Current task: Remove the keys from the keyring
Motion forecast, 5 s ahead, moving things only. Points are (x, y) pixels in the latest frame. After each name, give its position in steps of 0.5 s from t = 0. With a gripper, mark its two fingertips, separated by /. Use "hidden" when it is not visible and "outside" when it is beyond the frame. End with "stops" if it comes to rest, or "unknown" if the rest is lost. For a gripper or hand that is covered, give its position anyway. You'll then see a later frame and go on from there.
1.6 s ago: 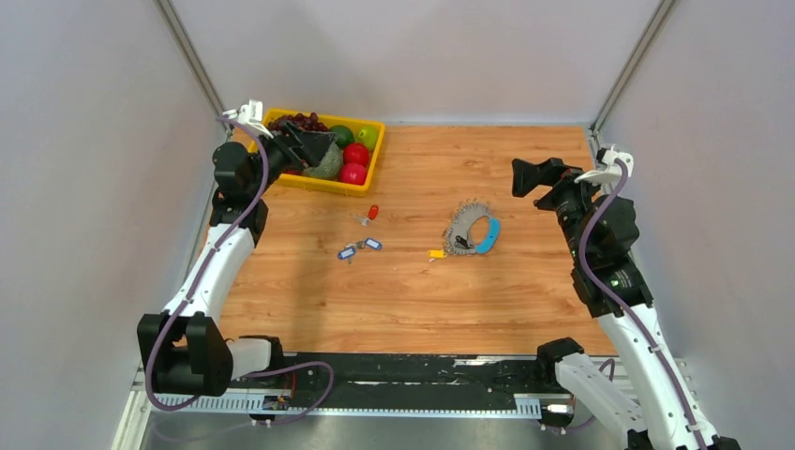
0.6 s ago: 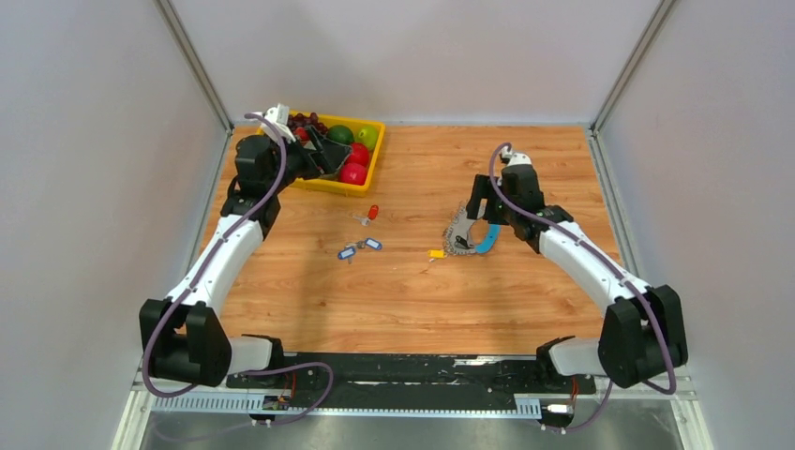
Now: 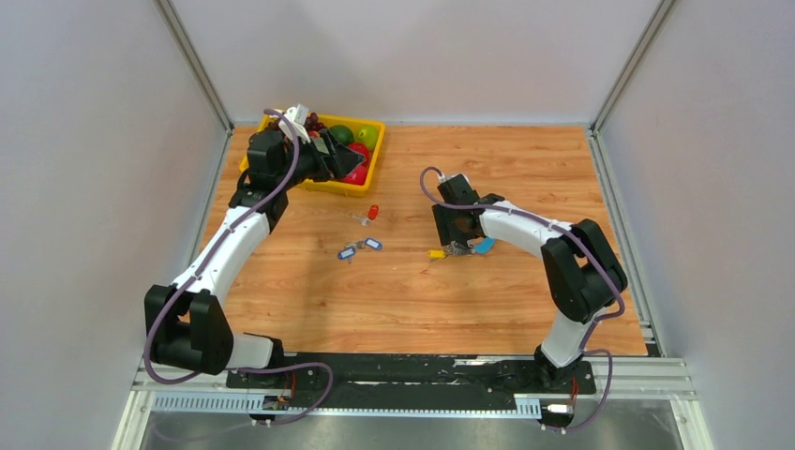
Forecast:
large metal keyring with blue handle: (471, 229) (476, 228) (479, 227) (479, 227) (481, 225) (477, 219) (463, 214) (448, 223) (438, 232) stops
key with yellow tag: (436, 255) (446, 256) (453, 256) (453, 255) (461, 254) (460, 227) (439, 214) (423, 222) (412, 233) stops
robot's left gripper: (339, 159)/(363, 157) (340, 161)/(363, 158) (341, 162)/(364, 159) (341, 163)/(364, 160) (341, 163)/(364, 160) (351, 168)/(373, 166) (385, 178)/(405, 206) (391, 195)/(404, 235) (398, 201)/(408, 241) (407, 214)/(412, 254) (411, 223)/(413, 262)
robot's right gripper: (449, 239)/(472, 233) (466, 240)/(477, 237) (465, 234)/(486, 229) (474, 238)/(490, 234) (488, 229)/(488, 229) (477, 191)/(477, 191) (459, 189)/(459, 189) (445, 201)/(445, 201) (435, 207)/(435, 207) (432, 209)/(433, 208) (437, 203)/(437, 202)

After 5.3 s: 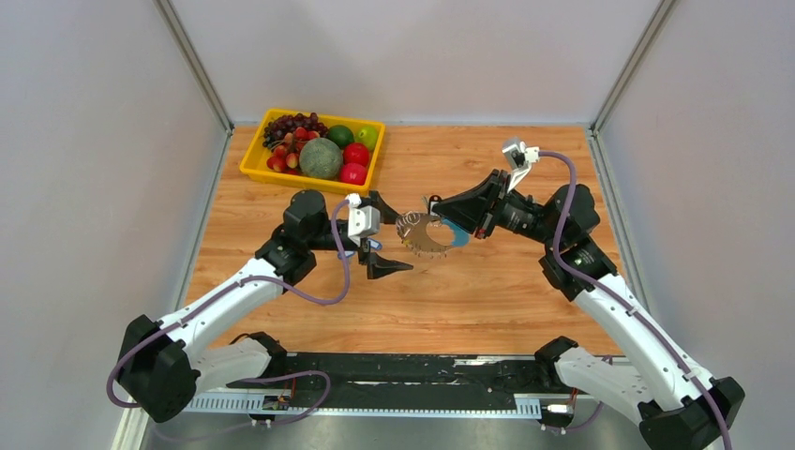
large metal keyring with blue handle: (431, 234) (428, 238) (424, 244) (423, 249) (420, 255) (420, 255) (423, 254) (426, 241) (425, 224) (409, 231) (400, 233)
key with yellow tag: (405, 237) (405, 241) (414, 247) (412, 255) (411, 257) (416, 255) (415, 255) (418, 240) (424, 222) (402, 226) (392, 227)
robot's left gripper: (412, 225)/(413, 266) (413, 243)/(413, 245) (410, 240)/(410, 247) (410, 243)/(410, 251) (409, 246)/(409, 254) (409, 247)/(409, 254) (410, 246)/(409, 254) (403, 217)/(410, 254) (354, 203)/(379, 227) (379, 213)/(395, 231) (386, 220)/(392, 231)
robot's right gripper: (434, 205)/(434, 204) (428, 207)/(430, 203) (429, 219)/(447, 197) (443, 239)/(451, 218) (428, 250)/(432, 232) (429, 252)/(434, 234) (423, 248)/(424, 242) (423, 234)/(424, 234) (429, 208)/(429, 208) (406, 217)/(407, 217) (398, 218)/(398, 217)

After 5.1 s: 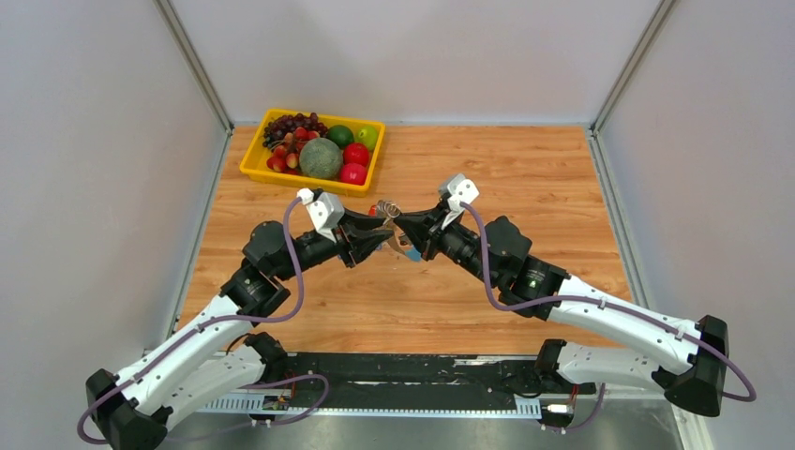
large metal keyring with blue handle: (399, 232) (390, 234) (382, 241) (382, 273) (380, 297) (385, 282) (379, 290) (388, 292) (391, 283) stops
key with yellow tag: (391, 226) hidden hidden (373, 272) stops
robot's left gripper: (387, 219)/(393, 230) (391, 222)/(391, 222) (385, 238)/(385, 238) (382, 269)/(382, 269) (382, 273)/(382, 273) (382, 271)/(382, 271) stops
robot's right gripper: (397, 217)/(398, 217) (395, 220)/(396, 219) (395, 236)/(417, 212) (400, 259)/(411, 236) (391, 274)/(395, 258) (390, 277)/(392, 264) (384, 277)/(385, 266) (384, 279)/(386, 267) (383, 276)/(385, 264) (386, 268)/(387, 263) (387, 265)/(387, 265)

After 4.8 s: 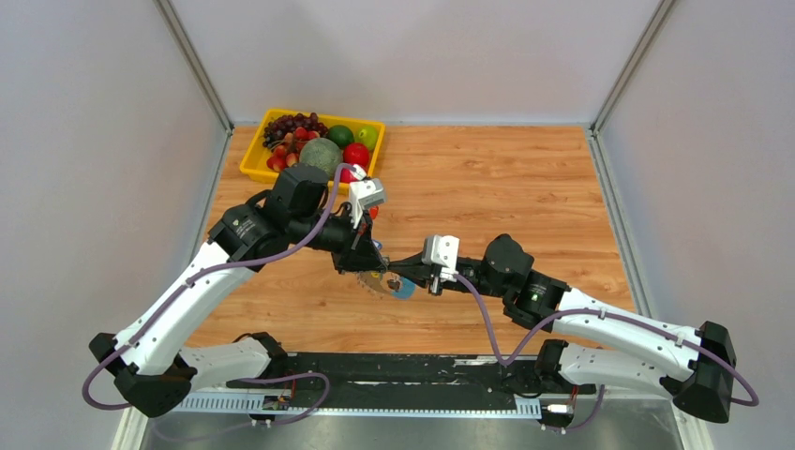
large metal keyring with blue handle: (386, 283) (386, 286) (392, 289) (389, 280) (391, 276) (394, 269) (398, 270) (399, 272) (393, 272) (377, 268) (384, 275)
robot's left gripper: (387, 268)/(387, 268) (386, 265)/(386, 265) (390, 267)/(390, 267) (392, 265)/(392, 265) (389, 261)/(389, 261) (382, 254)/(382, 254) (380, 255)/(380, 255) (381, 255)/(381, 255) (383, 262)/(383, 262) (383, 251)/(383, 251) (383, 255)/(383, 255)

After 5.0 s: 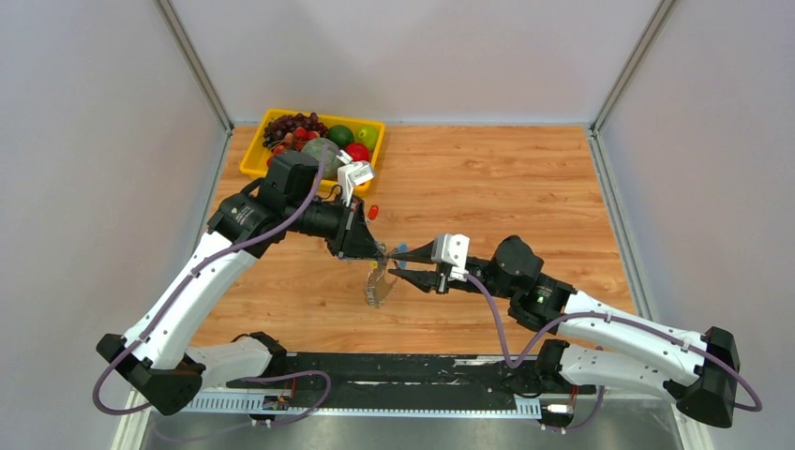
large metal keyring with blue handle: (385, 276) (406, 287) (391, 275) (405, 279) (384, 278) (397, 278) (386, 273) (383, 277) (391, 291) (390, 280) (391, 270)
robot's right gripper: (389, 269)/(391, 256) (385, 268)/(388, 257) (387, 264)/(387, 264) (394, 268)/(394, 268) (387, 284)/(388, 274) (389, 277)/(391, 264) (385, 273)/(387, 260) (385, 269)/(388, 257) (385, 268)/(387, 257) (384, 266)/(385, 260) (384, 264)/(384, 264)

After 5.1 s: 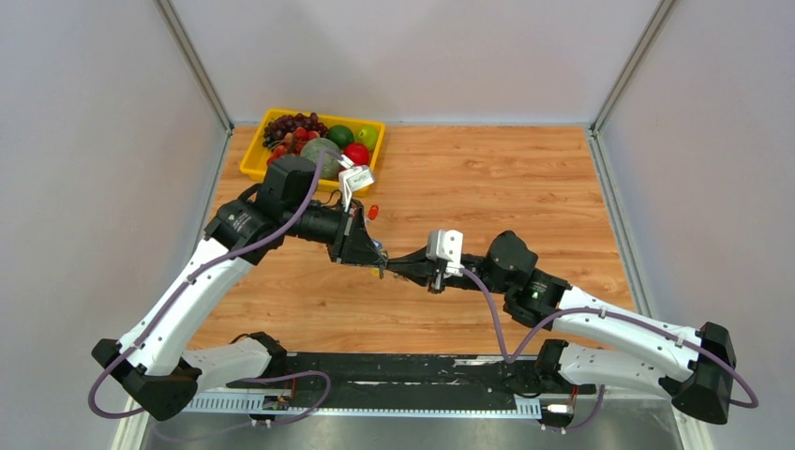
large metal keyring with blue handle: (391, 267) (391, 280) (399, 271) (401, 261) (406, 262) (395, 257) (400, 259) (413, 262) (393, 257) (389, 253) (410, 267)
key with yellow tag: (375, 272) (379, 271) (388, 264) (392, 257) (390, 251) stops
robot's left gripper: (386, 263)/(386, 263) (390, 264)/(390, 264) (399, 255)/(399, 255) (401, 244)/(401, 244) (400, 239)/(400, 239) stops
robot's right gripper: (384, 265)/(384, 265) (390, 263)/(391, 263) (399, 256)/(399, 256) (408, 252)/(408, 252) (405, 260)/(407, 251) (410, 245)/(418, 227) (404, 243)/(410, 231) (397, 243)/(402, 232) (394, 238)/(394, 238) (396, 240)/(400, 230) (400, 237)/(405, 227)

